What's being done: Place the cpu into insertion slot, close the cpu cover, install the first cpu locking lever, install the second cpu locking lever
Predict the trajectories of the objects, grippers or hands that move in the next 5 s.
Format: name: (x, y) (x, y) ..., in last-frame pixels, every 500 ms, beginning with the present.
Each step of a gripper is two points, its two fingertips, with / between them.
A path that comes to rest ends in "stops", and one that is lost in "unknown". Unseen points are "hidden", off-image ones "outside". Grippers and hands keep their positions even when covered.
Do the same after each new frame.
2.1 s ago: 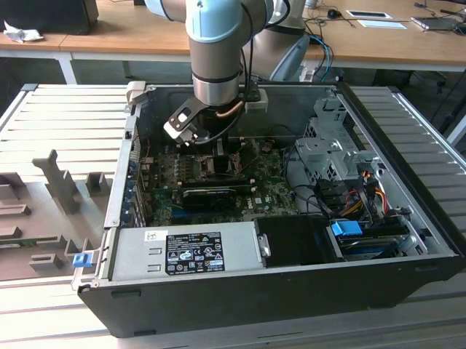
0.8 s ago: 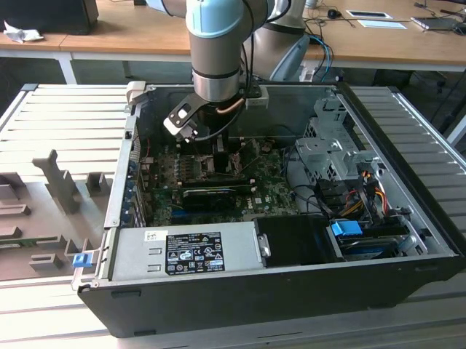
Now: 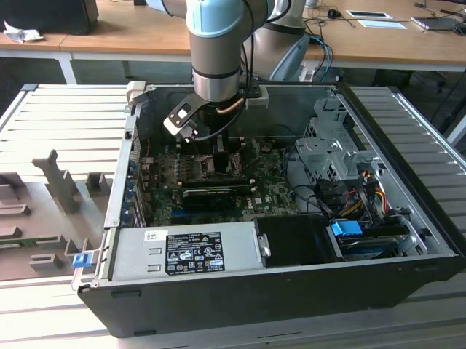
gripper: (222, 179)/(220, 161) (222, 176)/(220, 159) (222, 175)/(220, 162) (221, 170)/(221, 168) (221, 167)/(221, 167) (221, 165)/(221, 165) (224, 165)/(224, 164) (224, 162)/(224, 161) (224, 159)/(224, 159) stops

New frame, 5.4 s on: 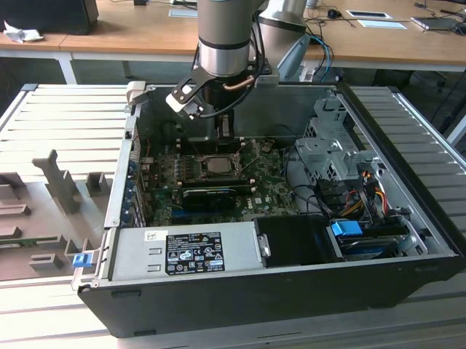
gripper: (224, 156)/(224, 156) (226, 156)/(226, 156) (227, 156)/(227, 156) (231, 155)/(230, 155) (233, 155)/(233, 155) (235, 153)/(235, 153) (237, 150)/(237, 150) (239, 147)/(239, 147) (244, 147)/(244, 147) stops

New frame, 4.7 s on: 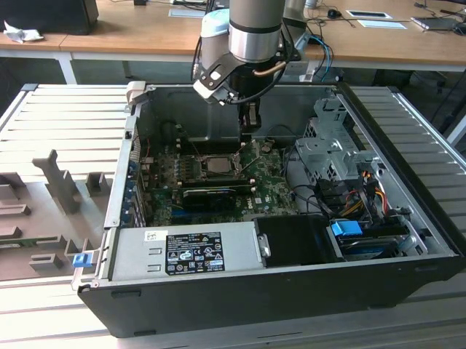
gripper: (247, 146)/(247, 146) (248, 146)/(248, 146) (251, 146)/(251, 146) (255, 146)/(255, 146) (259, 146)/(259, 145) (264, 145)/(264, 145) (269, 145)/(268, 145) (274, 145)/(274, 145) (281, 144)/(280, 144) (286, 144)/(286, 144) (290, 144)/(290, 144)

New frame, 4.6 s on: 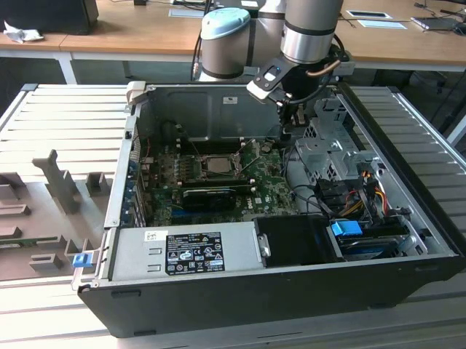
gripper: (286, 144)/(286, 144) (290, 144)/(290, 144) (292, 143)/(292, 143) (296, 143)/(296, 143) (292, 144)/(292, 143) (286, 147)/(286, 147) (286, 149)/(286, 149) (280, 153)/(280, 152) (274, 154)/(273, 154) (265, 155)/(265, 154) (260, 155)/(260, 155)

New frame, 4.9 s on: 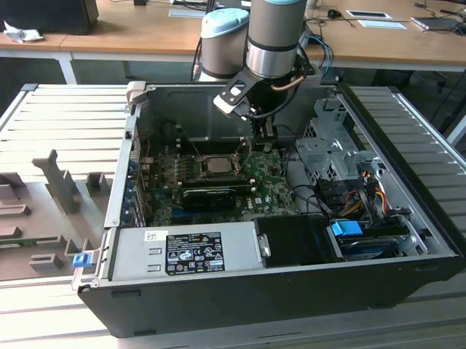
metal CPU cover frame: (242, 154) (241, 154) (240, 154) (239, 154) (238, 153) (235, 155) (222, 163) stops
gripper: (261, 155)/(261, 155) (256, 155)/(256, 155) (254, 155)/(254, 155) (252, 155)/(252, 155) (251, 155)/(251, 155) (251, 156)/(251, 155) (247, 156)/(247, 156) (245, 158)/(245, 158) (231, 161)/(231, 161) (221, 162)/(221, 162) (220, 161)/(220, 161)

